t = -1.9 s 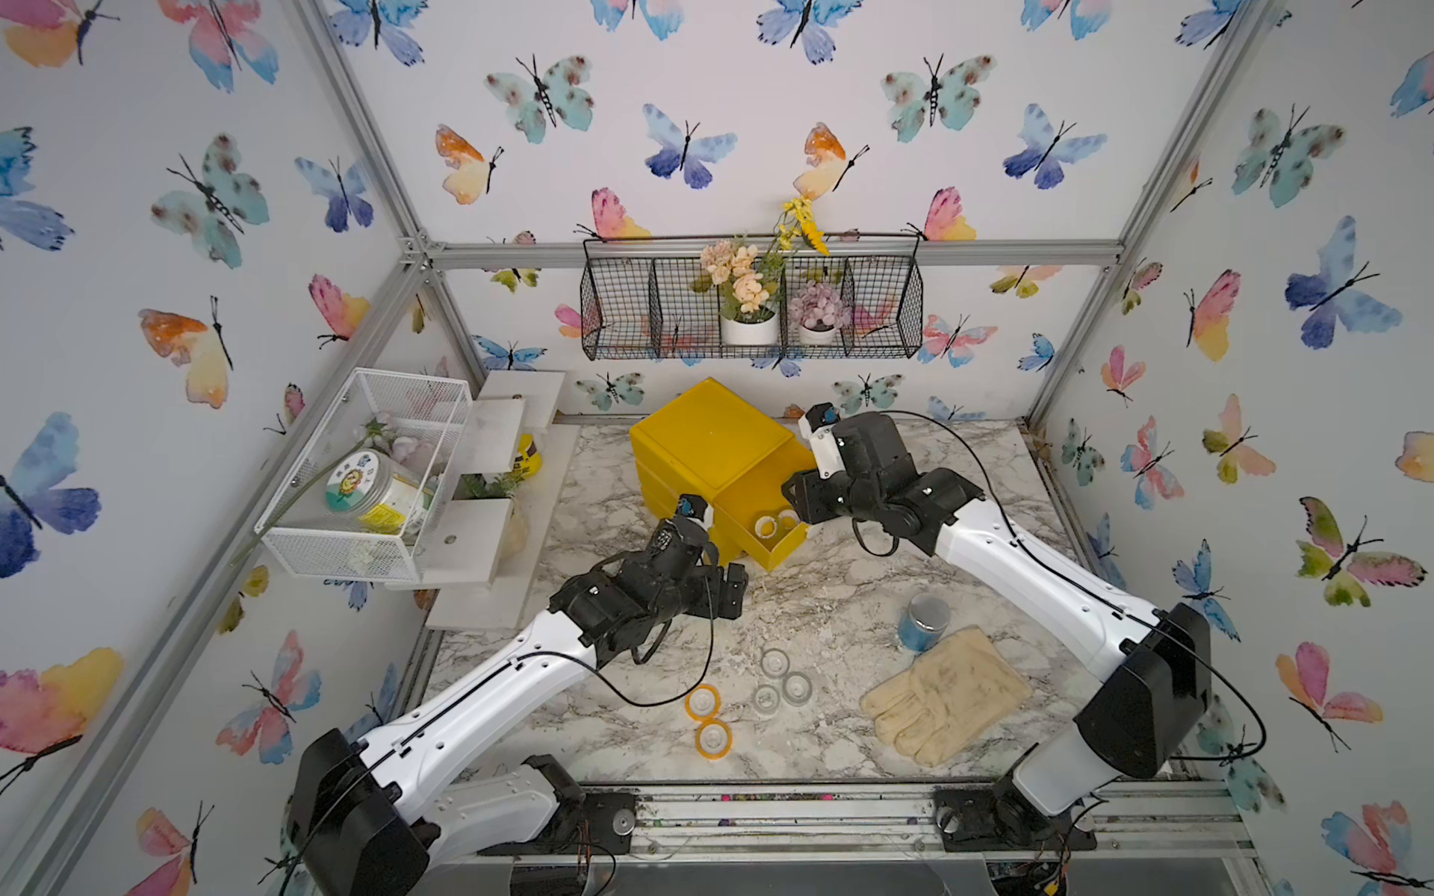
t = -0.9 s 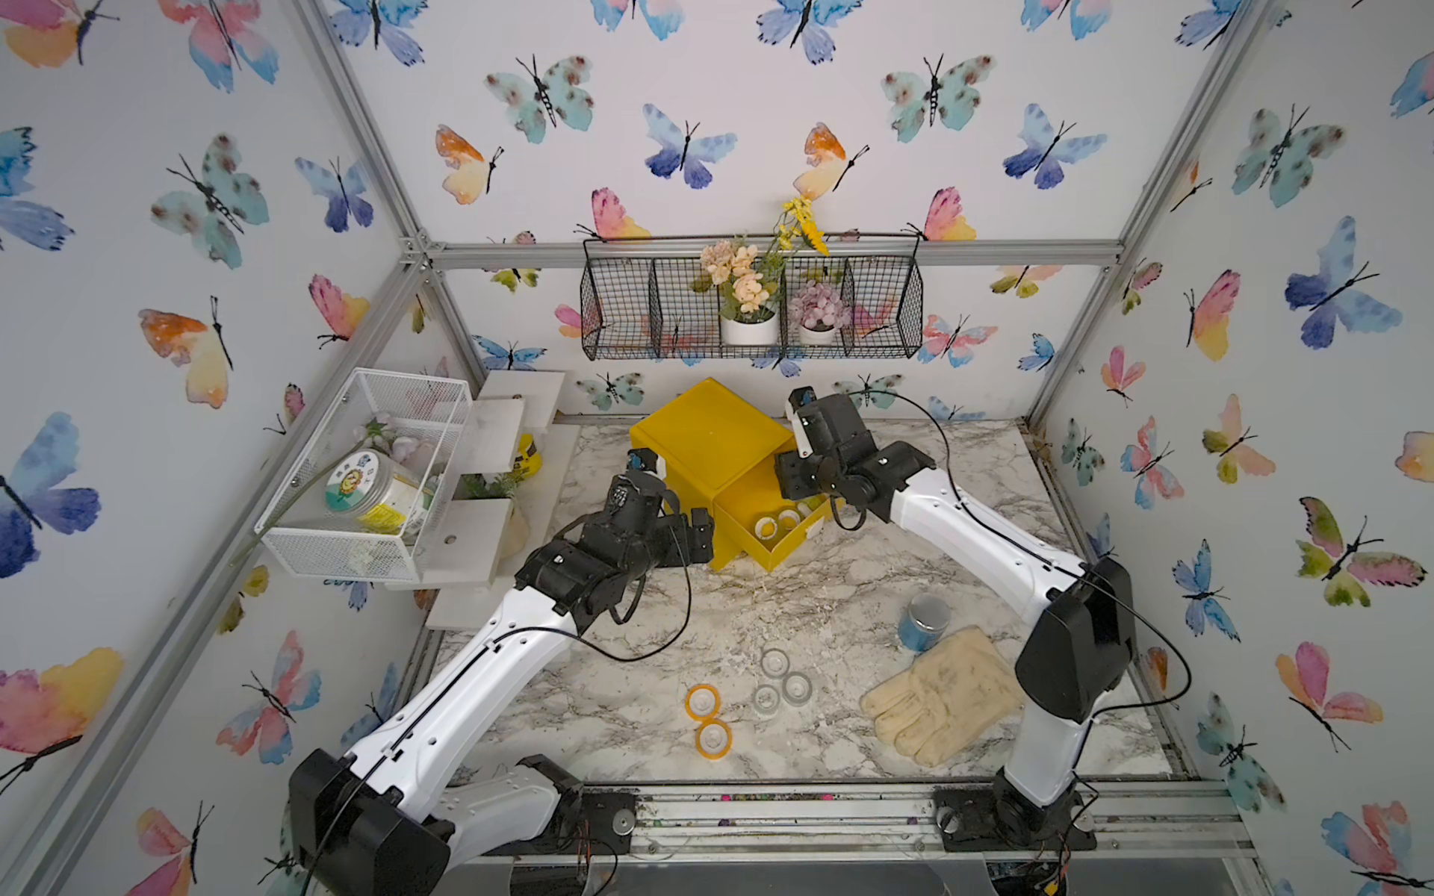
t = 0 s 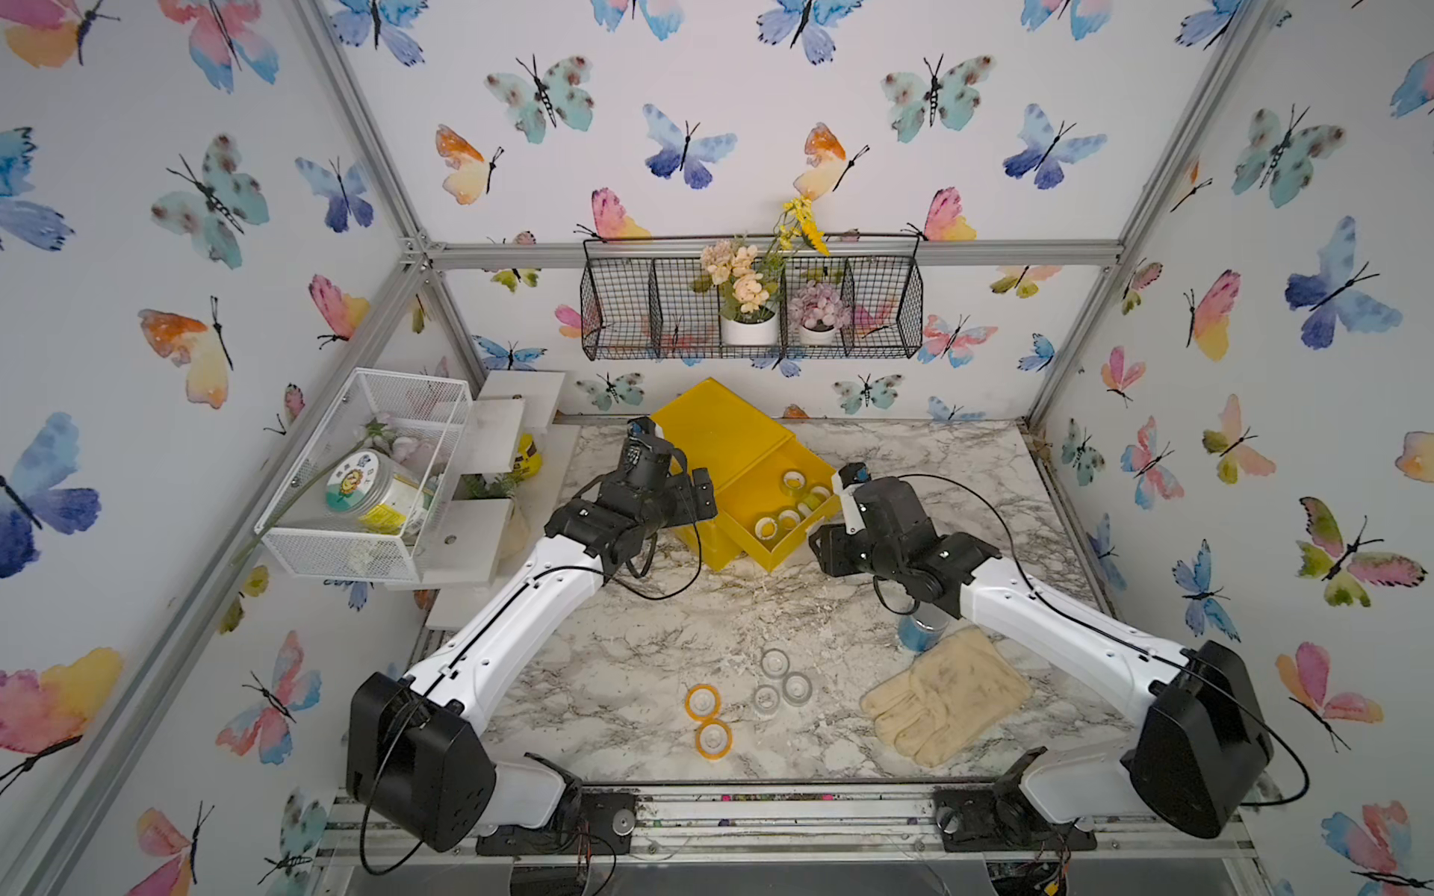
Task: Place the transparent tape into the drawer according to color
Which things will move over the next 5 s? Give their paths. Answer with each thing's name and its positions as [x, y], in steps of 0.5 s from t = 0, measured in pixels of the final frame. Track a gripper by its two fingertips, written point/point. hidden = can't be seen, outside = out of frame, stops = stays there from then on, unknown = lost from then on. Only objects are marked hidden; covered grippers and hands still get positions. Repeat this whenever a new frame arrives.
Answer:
yellow plastic drawer: [773, 506] [739, 477] [716, 456] stops
robot's left gripper: [650, 496]/[707, 484] [638, 507]/[695, 492] [642, 516]/[698, 502] [640, 526]/[696, 511] [637, 532]/[694, 518] stops
robot's right gripper: [810, 540]/[833, 536] [774, 507]/[796, 503] [742, 481]/[763, 476] [745, 496]/[769, 490] [740, 517]/[758, 521] [749, 510]/[758, 522] [750, 508]/[757, 522] [749, 495]/[754, 509] [747, 499]/[752, 511] [748, 497]/[751, 506] [765, 515]/[767, 523]

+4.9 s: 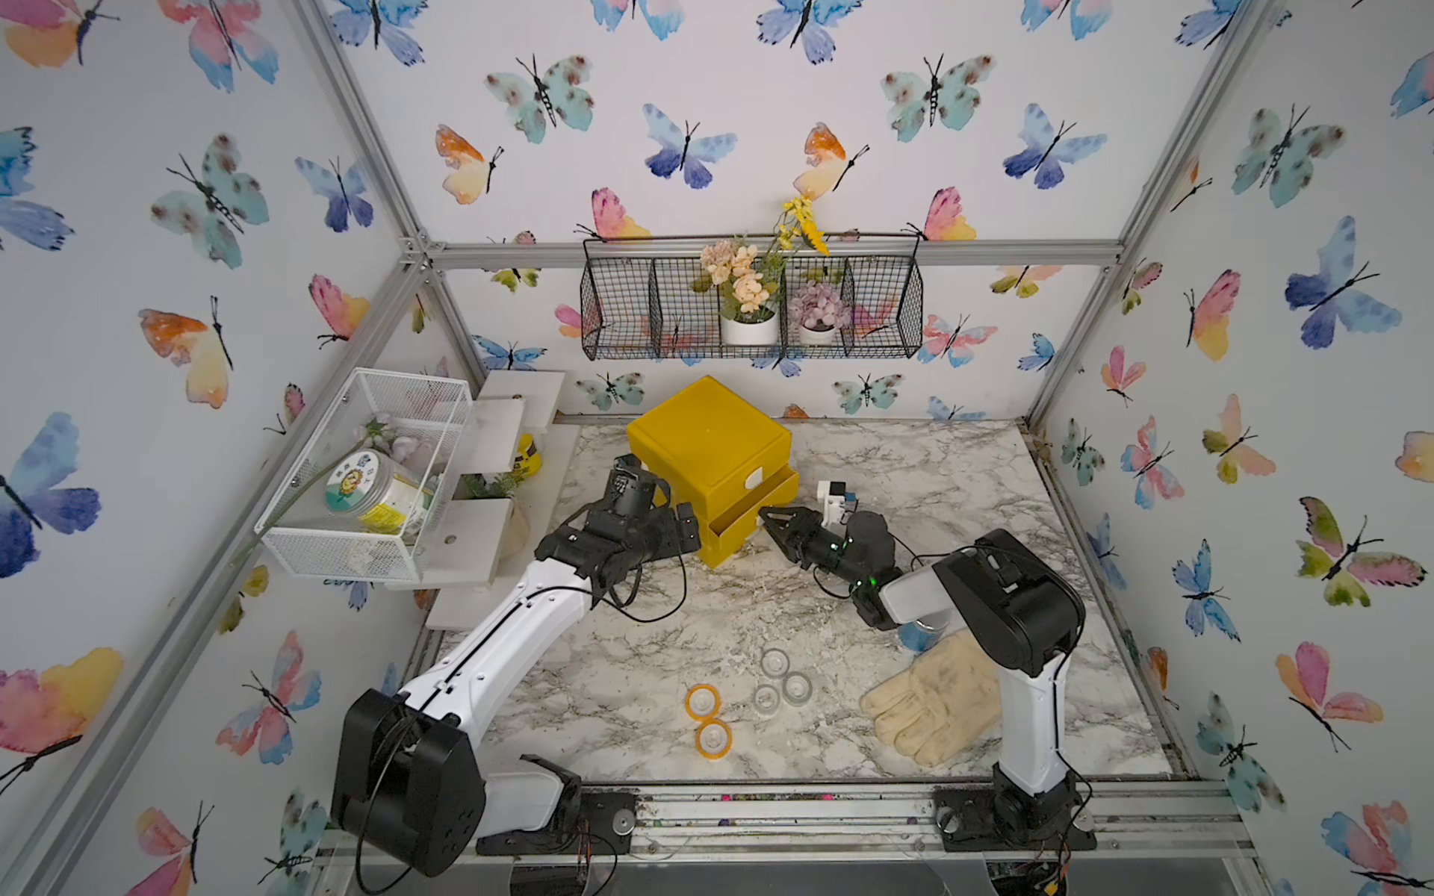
yellow plastic drawer: [726, 493] [751, 515] [768, 531] stops
robot's left gripper: [638, 536]/[694, 523] [638, 536]/[694, 523] [638, 536]/[694, 523] [638, 536]/[694, 523] [649, 540]/[704, 528] [655, 572]/[709, 562] [655, 577]/[708, 566] stops
robot's right gripper: [759, 510]/[762, 518] [781, 534]/[784, 542] [797, 555]/[800, 564] [802, 556]/[807, 569] [807, 576]/[823, 584] [786, 649]/[813, 639] [778, 691]/[807, 669] [783, 696]/[810, 674] [791, 686]/[812, 671] [796, 582]/[820, 571] [786, 518]/[809, 510]

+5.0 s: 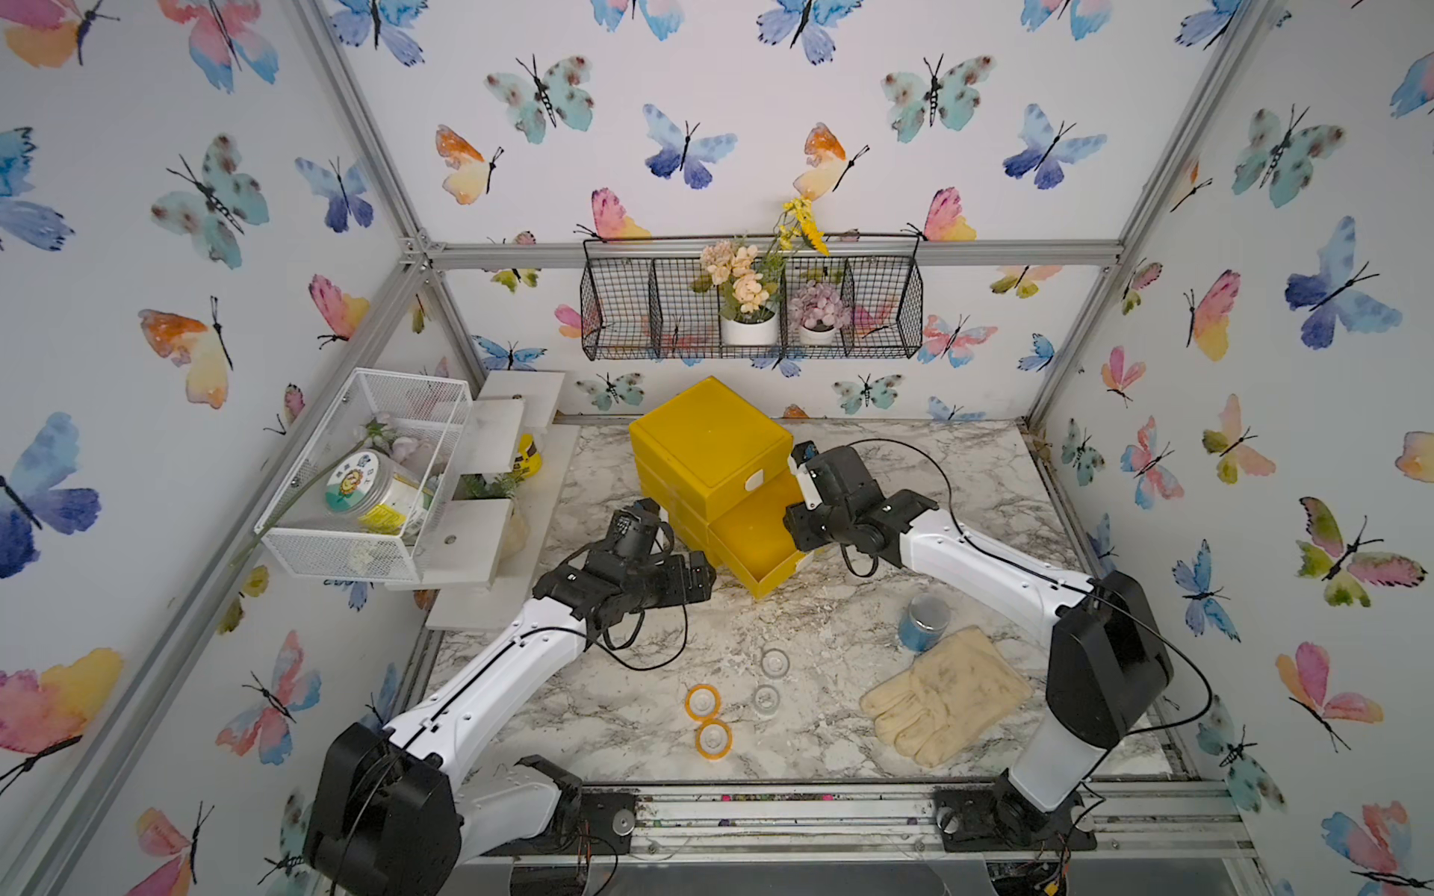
clear tape roll: [766, 699] [766, 699] [766, 699] hidden hidden hidden hidden hidden hidden [766, 569] [766, 569]
robot's left gripper: [661, 584]/[715, 575] [681, 602]/[737, 600] [708, 629]/[762, 641] [736, 679]/[780, 709] [749, 688]/[785, 717] [755, 691]/[779, 710] [748, 682]/[771, 699] [760, 573]/[786, 585] [760, 535]/[784, 545] [744, 531]/[791, 548] [715, 529]/[776, 546]
robot's right gripper: [786, 518]/[809, 510] [779, 514]/[808, 503] [792, 515]/[823, 505] [815, 538]/[847, 531] [817, 538]/[850, 530] [822, 533]/[855, 526] [826, 530]/[860, 523] [832, 525]/[867, 519] [837, 536]/[872, 531] [827, 546]/[860, 538] [800, 587]/[828, 571]

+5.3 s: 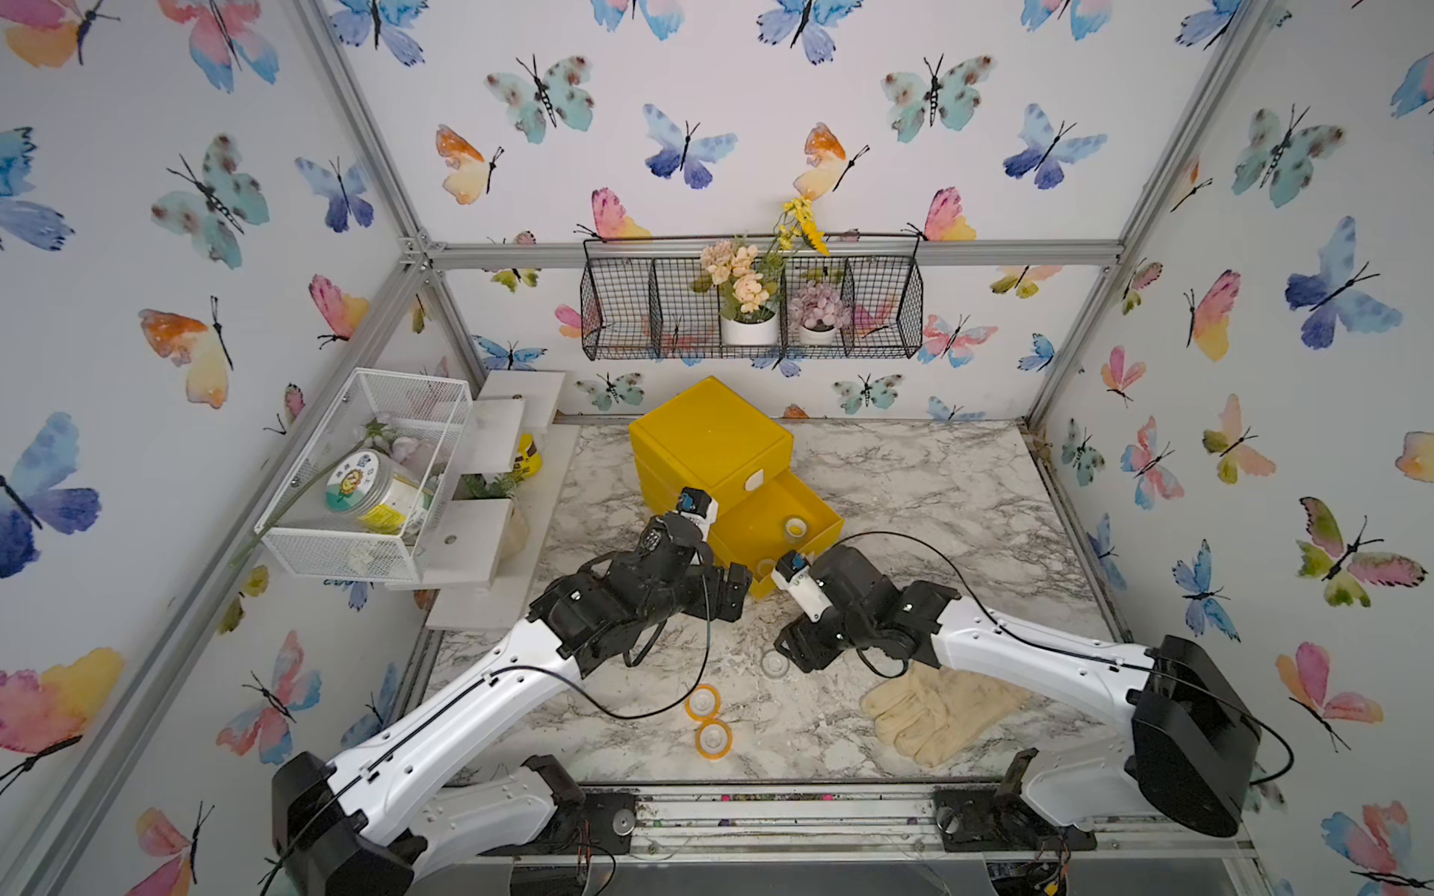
clear tape roll: [775, 663] hidden hidden hidden hidden hidden hidden hidden hidden hidden [764, 544]
robot's left gripper: [688, 561]/[749, 576] [675, 561]/[736, 573] [669, 559]/[731, 570] [660, 561]/[723, 571] [655, 559]/[719, 568] [652, 558]/[716, 566] [644, 560]/[709, 567] [643, 571]/[707, 576] stops
robot's right gripper: [775, 648]/[801, 625] [760, 670]/[786, 645] [760, 674]/[786, 649] [760, 676]/[785, 649] [761, 676]/[778, 655] [754, 672]/[772, 651] [763, 630]/[784, 609] [782, 546]/[807, 532] [756, 531]/[779, 519] stops

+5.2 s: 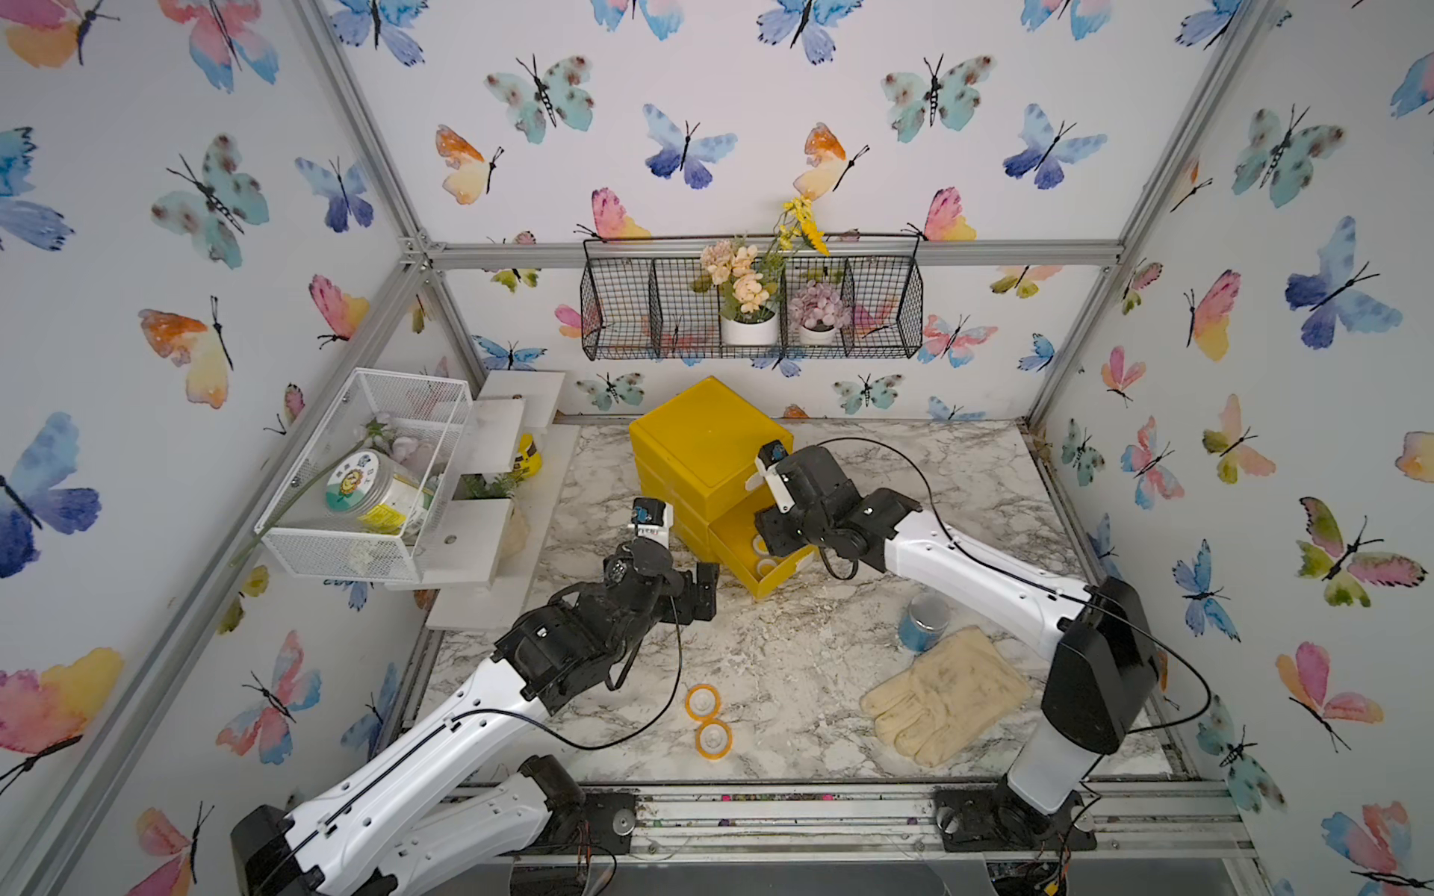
yellow plastic drawer: [771, 533] [771, 533] [771, 533] [753, 516] [726, 491] [717, 484] stops
clear tape roll: hidden [795, 529] [795, 529] [781, 513] [764, 495] hidden hidden hidden hidden hidden hidden
clear tape roll: [766, 569] [766, 569] [766, 569] [746, 549] [724, 526] hidden hidden hidden hidden hidden hidden
clear tape roll: [764, 544] [764, 544] [764, 544] [750, 528] [735, 511] hidden hidden hidden hidden hidden hidden
robot's left gripper: [651, 562]/[716, 567] [649, 496]/[697, 489] [657, 489]/[693, 478] [666, 485]/[698, 475] stops
robot's right gripper: [756, 522]/[786, 508] [798, 539]/[825, 530] [817, 573]/[839, 568] [779, 559]/[799, 554] [746, 513]/[763, 509] [735, 512]/[751, 509] [747, 521]/[764, 526] [749, 526]/[763, 538] [746, 521]/[759, 534] stops

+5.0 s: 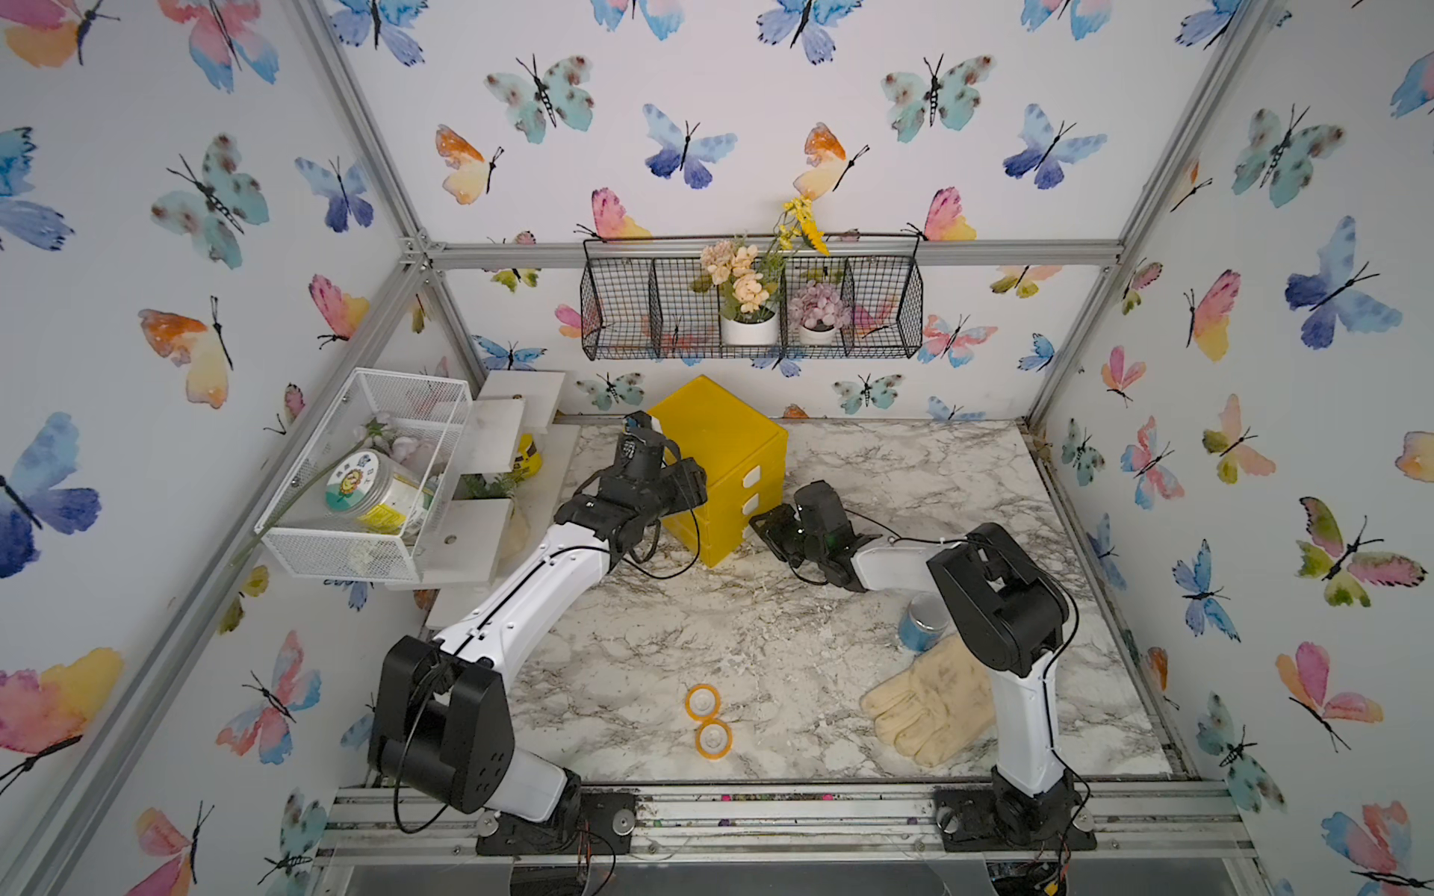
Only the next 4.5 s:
yellow plastic drawer: [715, 504] [719, 508] [719, 508] [719, 508] [718, 507] [729, 518] [739, 529] [758, 547] stops
robot's left gripper: [669, 486]/[704, 476] [669, 486]/[704, 476] [668, 486]/[703, 476] [668, 486]/[703, 476] [669, 486]/[704, 475] [670, 486]/[704, 476] [669, 486]/[705, 476] [669, 486]/[704, 476] [666, 493]/[711, 481] [662, 530]/[719, 524]
robot's right gripper: [750, 515]/[758, 524] [777, 541]/[787, 549] [763, 527]/[781, 540] [750, 513]/[766, 526] [749, 514]/[762, 526] [750, 517]/[759, 524] [767, 534]/[777, 539] [791, 556]/[805, 561] [791, 542]/[814, 548] [776, 560]/[798, 553]

